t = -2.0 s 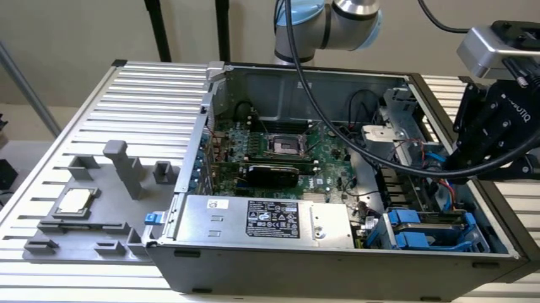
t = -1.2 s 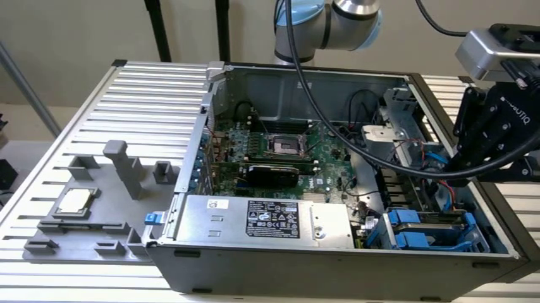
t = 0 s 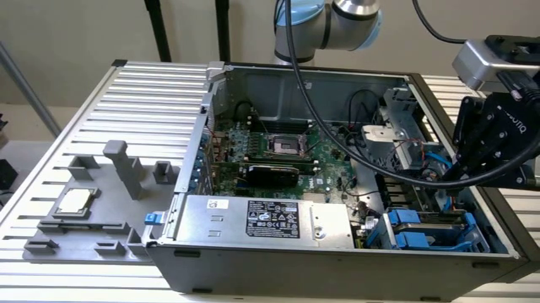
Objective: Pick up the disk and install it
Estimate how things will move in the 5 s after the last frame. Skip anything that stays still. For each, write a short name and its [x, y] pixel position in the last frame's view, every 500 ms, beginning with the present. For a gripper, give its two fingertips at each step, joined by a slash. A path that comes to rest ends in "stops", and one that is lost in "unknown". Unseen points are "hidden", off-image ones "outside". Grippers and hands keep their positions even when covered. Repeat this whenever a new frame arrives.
gripper: [452, 182]/[454, 185] [451, 184]/[454, 189] [450, 185]/[454, 194] [450, 188]/[454, 196] [450, 192]/[452, 197] [441, 194]/[443, 198] [432, 195]/[434, 200] [436, 197]/[438, 202] [435, 202]/[437, 207] [434, 206]/[435, 211] [435, 208]/[436, 212]

